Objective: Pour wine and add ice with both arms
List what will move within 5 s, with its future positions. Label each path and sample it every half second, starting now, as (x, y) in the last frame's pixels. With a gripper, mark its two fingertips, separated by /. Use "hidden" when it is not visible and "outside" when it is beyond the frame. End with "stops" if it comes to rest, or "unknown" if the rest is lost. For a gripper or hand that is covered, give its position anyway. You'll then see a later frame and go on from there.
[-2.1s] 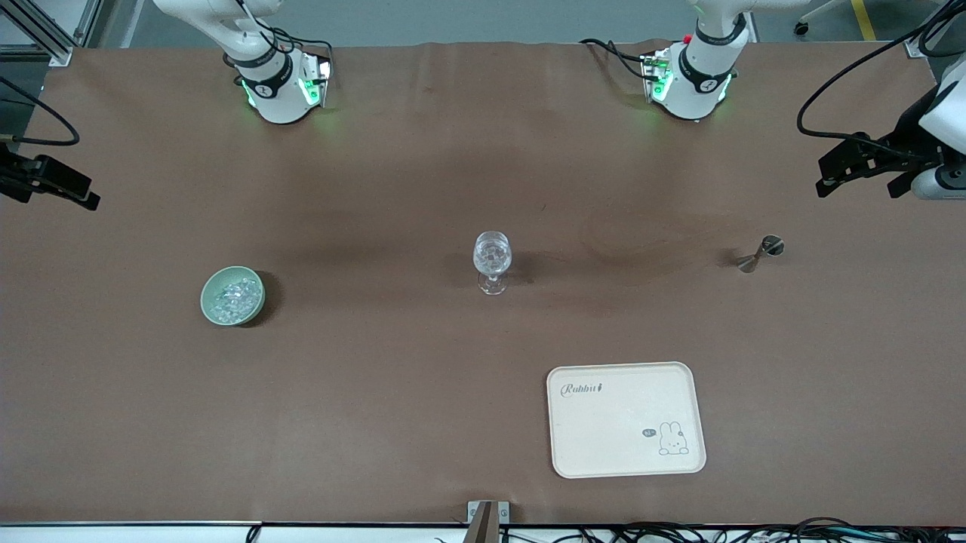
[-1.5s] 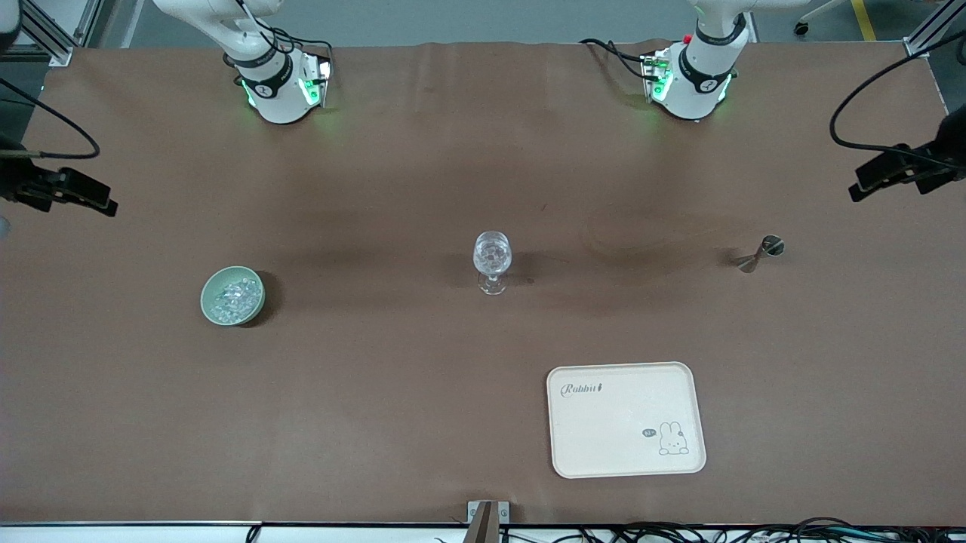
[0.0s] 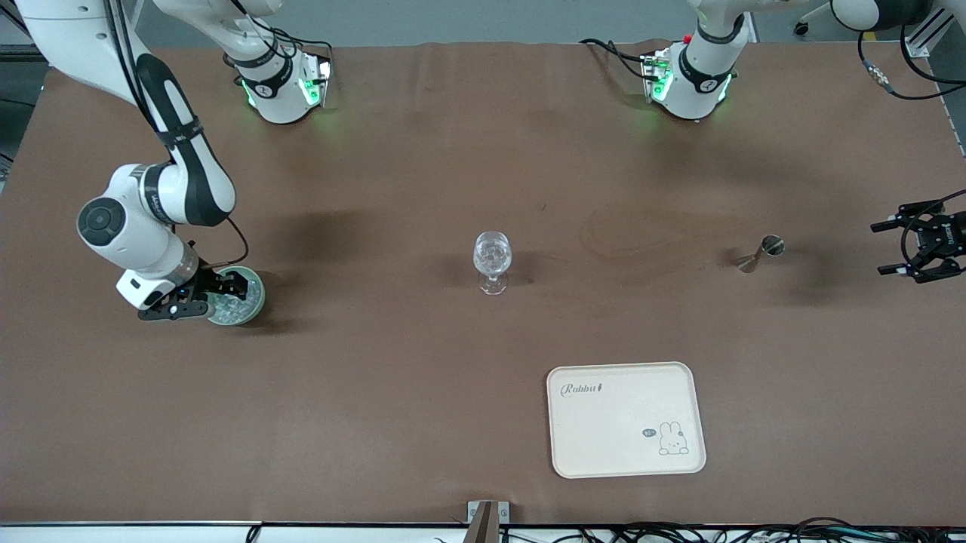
metal jigger: (761, 253) (761, 253) (761, 253) (761, 253) (761, 253) (764, 252) (773, 248) (765, 229) (735, 209) (683, 205) (603, 214)
robot's left gripper: (877, 270)/(870, 231) (830, 274)/(823, 237) (783, 276)/(777, 241) (764, 271)/(758, 242) (757, 267)/(751, 244) (752, 260)/(750, 251) (762, 257)/(760, 249) (760, 238)/(759, 229) (725, 220)/(724, 210) (672, 208)/(673, 198) (589, 229)/(589, 218)
robot's right gripper: (204, 300)/(241, 296) (214, 299)/(241, 295) (219, 296)/(241, 293) (222, 296)/(240, 294) (223, 298)/(234, 296) (192, 293)/(204, 294) (106, 242)/(121, 243) (67, 195)/(84, 197) stops

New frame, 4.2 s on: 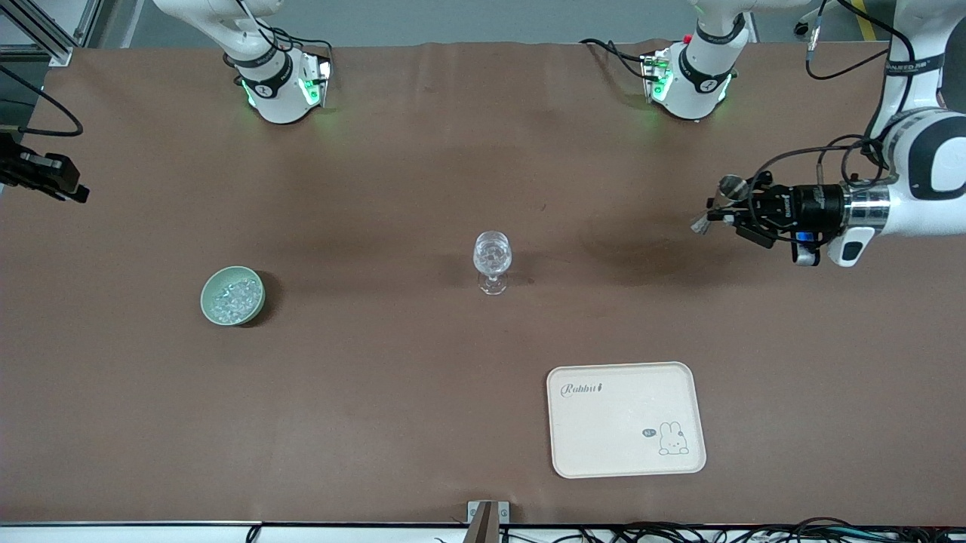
metal jigger: (719, 204) (647, 207) (565, 220) (533, 237) (525, 241) (520, 243) (515, 245) (512, 247) (511, 249) (510, 252) (553, 310)
robot's left gripper: (706, 214)/(705, 204) (639, 219)/(640, 209) (562, 234)/(562, 224) (537, 250)/(538, 241) (532, 256)/(533, 247) (526, 261)/(527, 252) (524, 260)/(526, 252) (524, 256)/(527, 248) (523, 255)/(525, 247) (520, 265)/(521, 255) (586, 329)/(583, 318)
robot's right gripper: (69, 195)/(85, 197) (70, 194)/(85, 196) (70, 193)/(86, 195) (71, 192)/(87, 194) (72, 191)/(88, 193) (72, 191)/(88, 193) (72, 191)/(88, 193) (72, 191)/(88, 193) (72, 191)/(88, 193) (77, 189)/(93, 190) (114, 187)/(129, 189)

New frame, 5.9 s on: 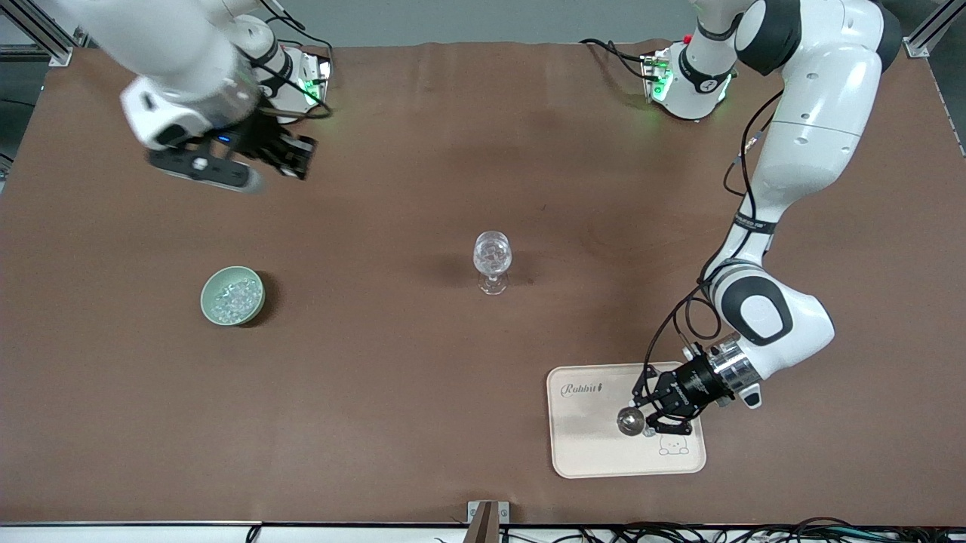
metal jigger: (634, 418) (643, 417) (649, 414) (646, 404) stops
robot's left gripper: (628, 428)/(622, 418) (643, 439)/(635, 430) (646, 426)/(639, 417) (643, 414)/(636, 405) (659, 420)/(637, 391) (683, 413)/(657, 374) (709, 382)/(704, 342) (783, 384)/(787, 346) (879, 357)/(892, 326) (879, 257)/(938, 254) (849, 169)/(920, 172)
robot's right gripper: (289, 171)/(304, 174) (400, 198)/(414, 201) (456, 230)/(469, 233) (480, 240)/(493, 243) (482, 250)/(494, 252) (480, 249)/(492, 252) (477, 250)/(489, 253) (474, 248)/(493, 253) (451, 245)/(497, 258) (333, 242)/(386, 261) (160, 211)/(222, 228)

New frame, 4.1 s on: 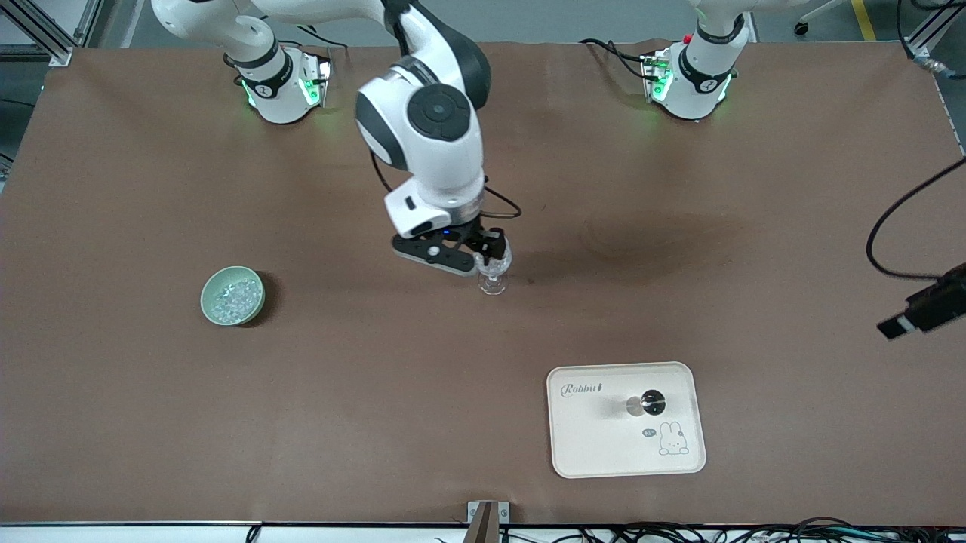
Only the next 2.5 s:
robot's left gripper: (884, 334)/(909, 308) (884, 236)/(948, 235) (839, 162)/(909, 167) (812, 174)/(880, 178) (799, 183)/(865, 184) (805, 184)/(871, 185)
robot's right gripper: (439, 246)/(486, 260) (285, 236)/(342, 255) (133, 206)/(197, 222) (52, 199)/(113, 212) (46, 199)/(108, 208) (33, 200)/(96, 207)

